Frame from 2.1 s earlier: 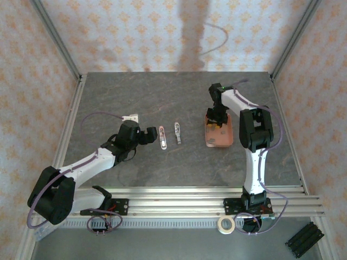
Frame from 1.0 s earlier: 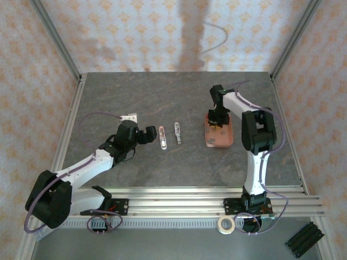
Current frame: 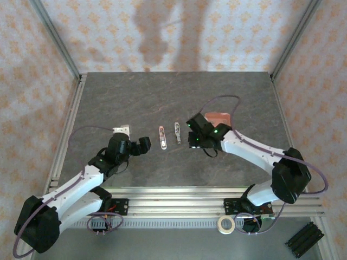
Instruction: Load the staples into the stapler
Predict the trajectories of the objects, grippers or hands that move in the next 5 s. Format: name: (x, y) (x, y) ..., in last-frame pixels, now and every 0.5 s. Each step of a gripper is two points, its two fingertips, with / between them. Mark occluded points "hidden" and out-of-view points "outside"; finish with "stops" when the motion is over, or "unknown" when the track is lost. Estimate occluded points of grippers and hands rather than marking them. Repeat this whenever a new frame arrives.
robot's left gripper: (130, 141)/(147, 139) (128, 148)/(145, 144) stops
robot's right gripper: (194, 140)/(196, 140) (172, 137)/(174, 137) (163, 140)/(165, 140) stops

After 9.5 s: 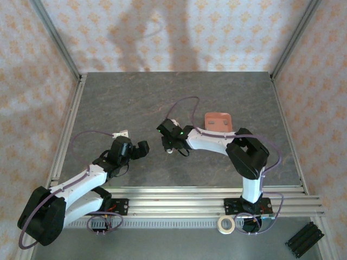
pink stapler: (167, 142) (167, 142) (167, 142) (167, 142) (167, 142) (167, 142) (168, 143) (169, 144) (170, 147) stops
robot's left gripper: (128, 148)/(145, 144) (128, 148)/(145, 144) (128, 148)/(145, 144) (128, 148)/(145, 144) (129, 148)/(145, 144) (135, 145)/(151, 142) (158, 128)/(171, 128) (171, 136)/(180, 140) (163, 145)/(174, 152) (145, 142)/(159, 143) (157, 127)/(170, 128)
robot's right gripper: (169, 142)/(171, 142) (168, 142)/(170, 142) (168, 143)/(170, 143) (168, 145)/(170, 145) (168, 145)/(171, 145) (168, 138)/(173, 137) (184, 134)/(190, 134) (186, 136)/(192, 136) (177, 142)/(182, 142) (170, 145)/(171, 145) (172, 139)/(176, 139)

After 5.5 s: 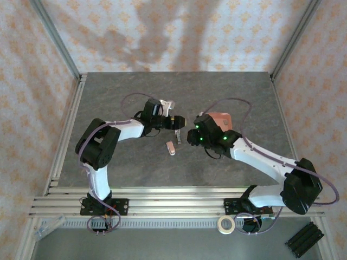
robot's left gripper: (176, 121)/(186, 122) (184, 133)/(191, 136) (166, 132)/(176, 135) (159, 131)/(170, 133) (159, 131)/(170, 133) (157, 133)/(168, 135) (151, 133)/(164, 135) (114, 121)/(134, 119) (101, 131)/(121, 128) (98, 122)/(117, 118) (104, 120)/(123, 119)
robot's right gripper: (190, 136)/(195, 136) (191, 137)/(196, 137) (189, 126)/(199, 129) (181, 123)/(188, 126) (175, 129)/(182, 129) (177, 135)/(181, 134) (178, 135)/(182, 135) (190, 115)/(209, 116) (233, 123)/(252, 128) (231, 122)/(249, 125) (232, 120)/(250, 124)

